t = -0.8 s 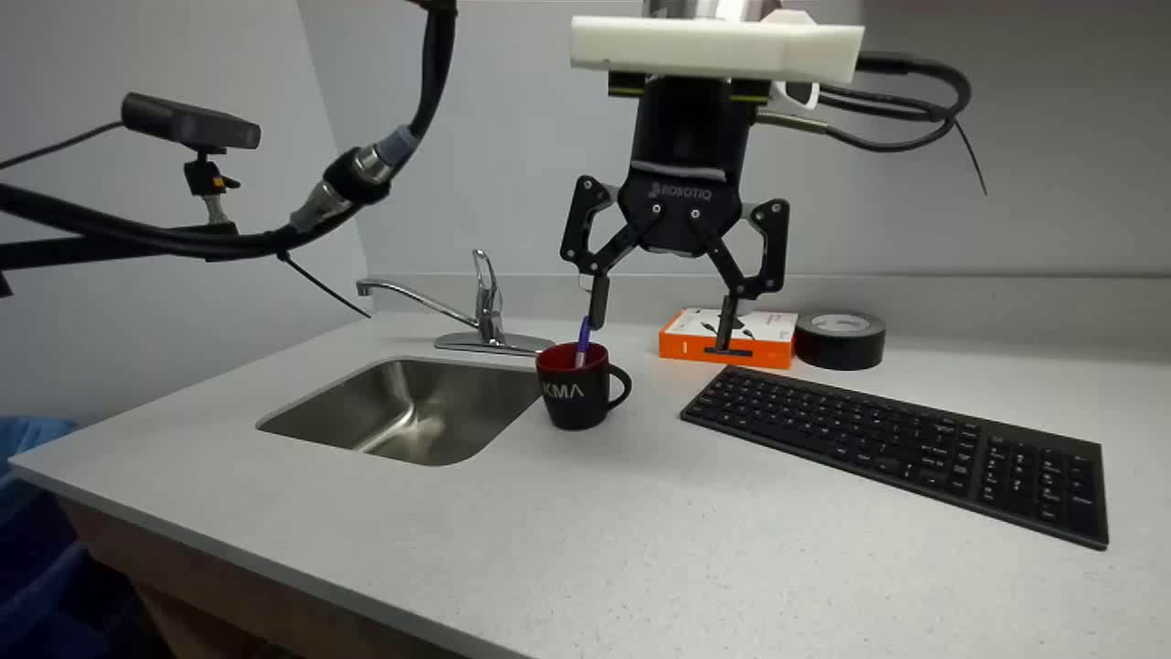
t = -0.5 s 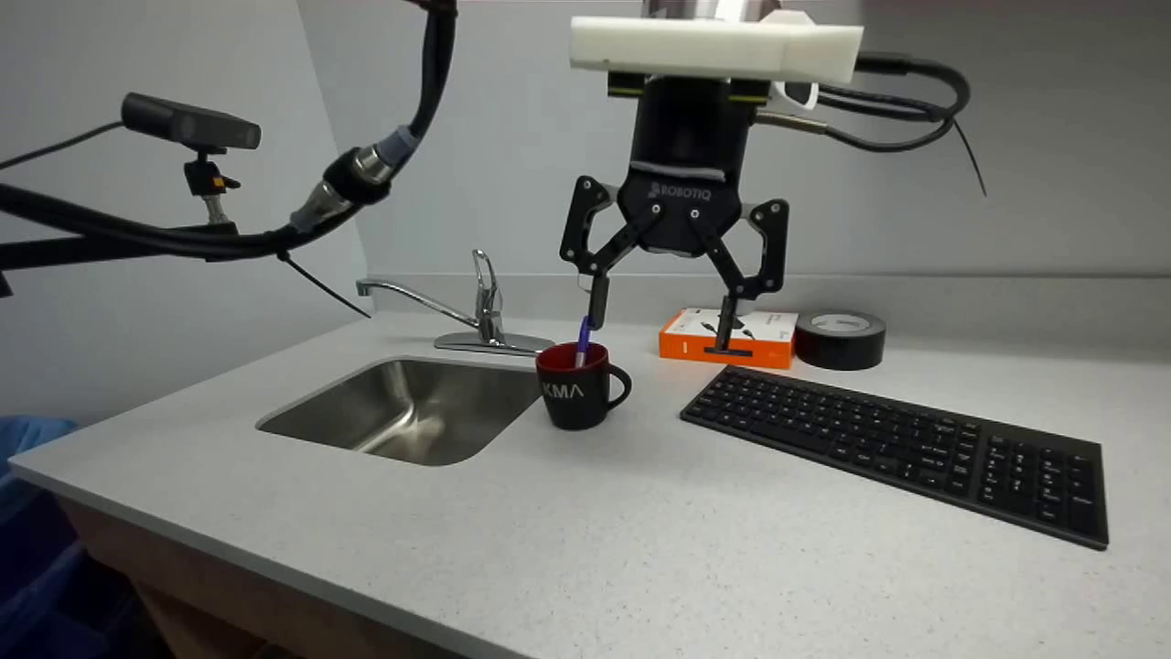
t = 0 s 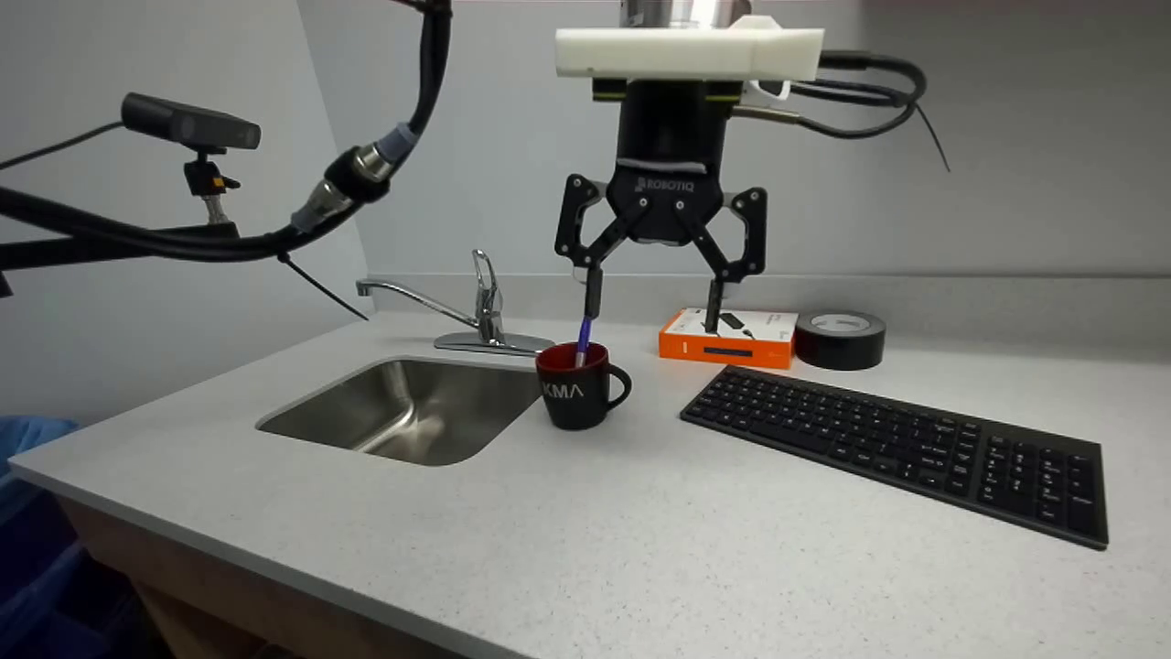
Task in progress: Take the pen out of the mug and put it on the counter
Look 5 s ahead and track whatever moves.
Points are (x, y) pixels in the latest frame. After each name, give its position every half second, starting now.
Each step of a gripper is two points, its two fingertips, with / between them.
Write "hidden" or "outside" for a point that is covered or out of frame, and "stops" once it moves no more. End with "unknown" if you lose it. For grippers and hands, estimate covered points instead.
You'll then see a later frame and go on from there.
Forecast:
gray marker pen with blue cap: (578, 366) (578, 366) (578, 366) (578, 366) (578, 366) (578, 366) (578, 366) (578, 366) (574, 360) (576, 298) (604, 329)
gripper: (712, 332)/(600, 320) (682, 297)/(594, 297) (682, 300)/(594, 300) (651, 310)/(570, 307) (637, 327)/(564, 320) (627, 330)/(559, 324) (619, 333)/(556, 326) (597, 341)/(571, 338) (586, 334)/(576, 333) (585, 268)/(574, 268) (609, 247)/(597, 247)

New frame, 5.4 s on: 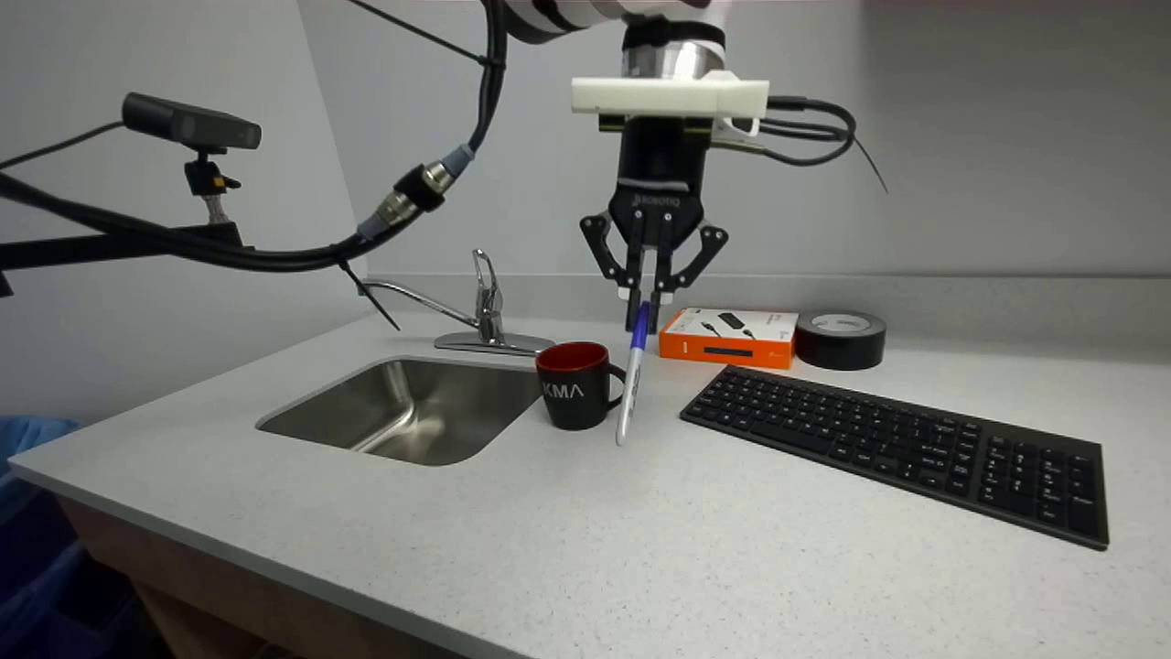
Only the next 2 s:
gray marker pen with blue cap: (631, 373) (663, 427) (695, 482) (692, 489) (686, 489)
gripper: (652, 333)/(637, 331) (700, 439)/(686, 435) (720, 459)/(706, 455) (729, 453)/(681, 441) (729, 443)/(649, 423)

